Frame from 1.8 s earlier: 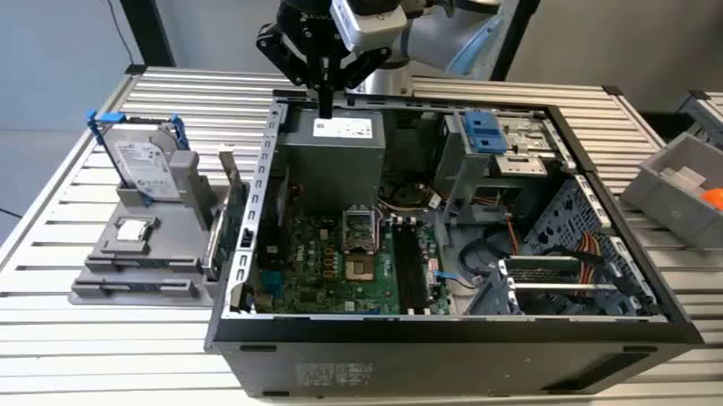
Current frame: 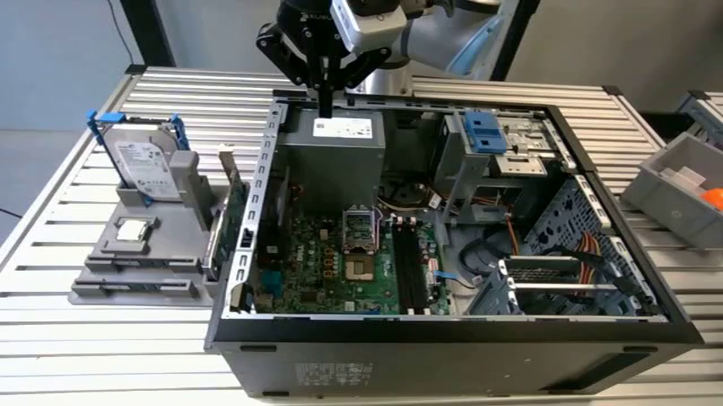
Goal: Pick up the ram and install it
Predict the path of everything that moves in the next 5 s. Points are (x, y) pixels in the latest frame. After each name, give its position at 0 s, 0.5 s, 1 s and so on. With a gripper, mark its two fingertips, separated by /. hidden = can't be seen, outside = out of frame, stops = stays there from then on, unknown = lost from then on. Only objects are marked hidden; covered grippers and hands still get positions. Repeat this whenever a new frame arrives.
gripper: (328, 113)/(328, 113) (327, 113)/(327, 113) (326, 113)/(326, 113) (321, 113)/(321, 113) (312, 112)/(312, 112) (302, 112)/(302, 112) (291, 112)/(291, 112) (280, 111)/(280, 111) (271, 111)/(271, 111) (262, 111)/(262, 111) (253, 110)/(253, 110)

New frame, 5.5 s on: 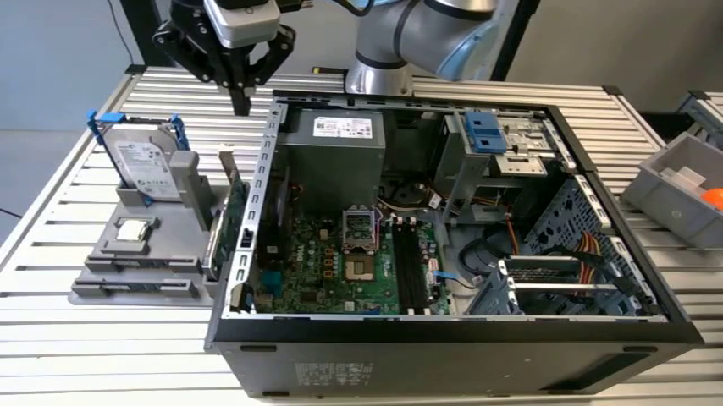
gripper: (244, 110)/(244, 110) (235, 110)/(235, 110) (226, 109)/(226, 109) (216, 109)/(216, 109) (206, 109)/(206, 109) (198, 108)/(198, 108) (189, 108)/(189, 108) (182, 108)/(182, 108) (174, 107)/(174, 107) (166, 107)/(166, 107) (156, 107)/(156, 107)

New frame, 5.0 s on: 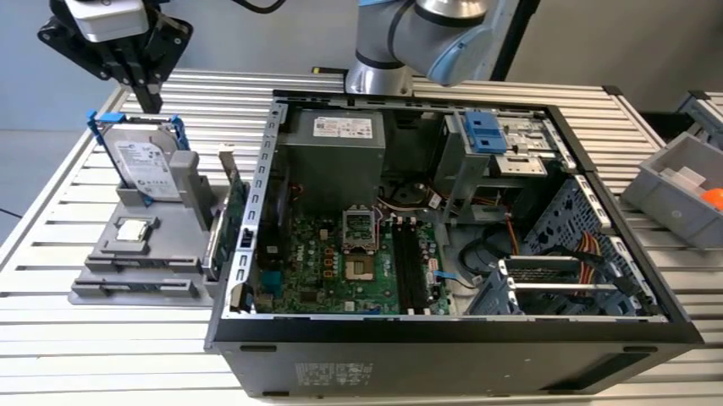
gripper: (156, 107)/(156, 107) (147, 106)/(147, 106) (137, 106)/(137, 106) (128, 106)/(128, 106) (119, 105)/(119, 105) (113, 105)/(113, 105) (110, 105)/(110, 105) (107, 105)/(107, 105) (106, 106)/(106, 106) (102, 112)/(102, 112) (98, 118)/(98, 118)

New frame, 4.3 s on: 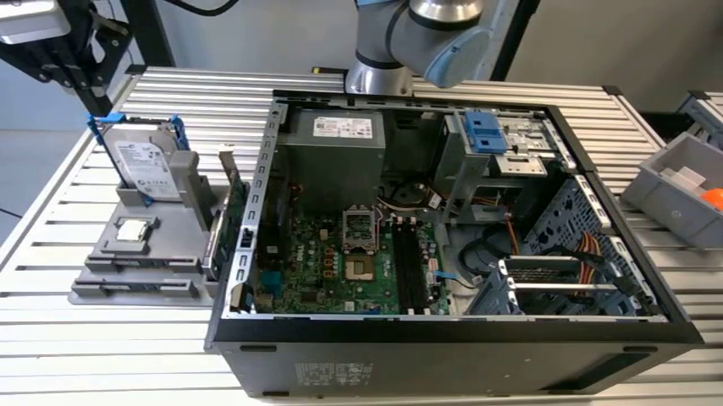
gripper: (104, 109)/(104, 109) (100, 116)/(100, 116) (96, 122)/(96, 122) (91, 129)/(91, 129) (87, 136)/(87, 136) (83, 142)/(83, 142) (79, 149)/(79, 149) (75, 156)/(75, 156) (70, 163)/(70, 163) (66, 170)/(66, 170) (64, 173)/(64, 173)

